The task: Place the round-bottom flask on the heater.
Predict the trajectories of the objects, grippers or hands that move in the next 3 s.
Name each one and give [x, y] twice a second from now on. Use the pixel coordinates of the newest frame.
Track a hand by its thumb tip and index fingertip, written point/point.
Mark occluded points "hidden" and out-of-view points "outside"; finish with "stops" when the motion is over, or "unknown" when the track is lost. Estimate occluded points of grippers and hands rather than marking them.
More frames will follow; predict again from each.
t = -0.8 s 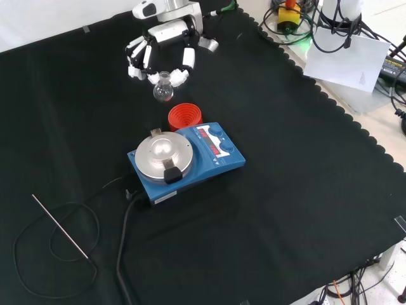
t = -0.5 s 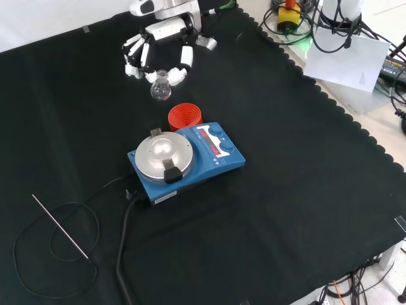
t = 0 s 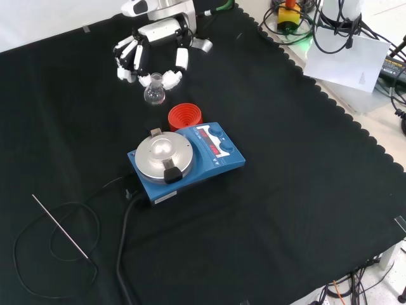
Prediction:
clear round-bottom flask: [155, 91] [152, 113] [160, 126] [163, 135] [163, 139] stops
white robot hand: [165, 83]/[149, 83] [161, 104]/[145, 105] [170, 117]/[154, 120] [174, 126]/[158, 130] [173, 130]/[158, 135] [172, 131]/[156, 136] [170, 131]/[155, 136]

